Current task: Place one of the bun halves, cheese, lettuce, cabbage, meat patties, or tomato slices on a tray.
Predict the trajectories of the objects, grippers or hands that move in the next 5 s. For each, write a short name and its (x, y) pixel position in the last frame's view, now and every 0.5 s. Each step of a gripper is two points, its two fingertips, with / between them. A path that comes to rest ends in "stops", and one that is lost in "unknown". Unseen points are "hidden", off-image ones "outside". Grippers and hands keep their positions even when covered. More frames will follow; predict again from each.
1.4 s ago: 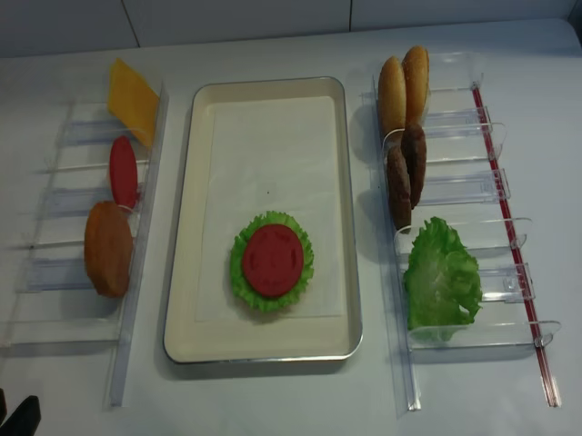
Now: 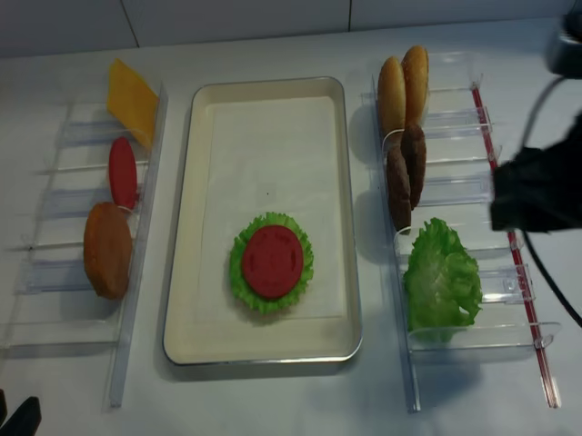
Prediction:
brown meat patty: (398, 187) (398, 187) (398, 187) (398, 187) (398, 187) (400, 172) (339, 156) (293, 185) (259, 220) (256, 238) (266, 243)
right gripper: (522, 222)/(538, 222) (464, 209)/(491, 207) (406, 197)/(443, 192) (386, 193)/(418, 190) (392, 196)/(407, 195) (393, 178)/(406, 178) (341, 158)/(353, 158) (299, 185)/(311, 189) (267, 219)/(278, 225) (263, 236)/(274, 241) (279, 246)/(290, 251)

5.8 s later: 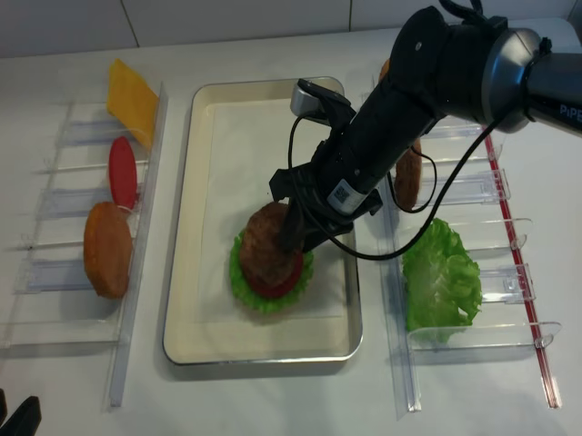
right gripper: (284, 246)/(301, 251) (279, 249)/(312, 253) (281, 252)/(316, 254) (310, 216)/(346, 208) (333, 134)/(373, 120) (451, 33)/(497, 25) outside outside outside outside outside

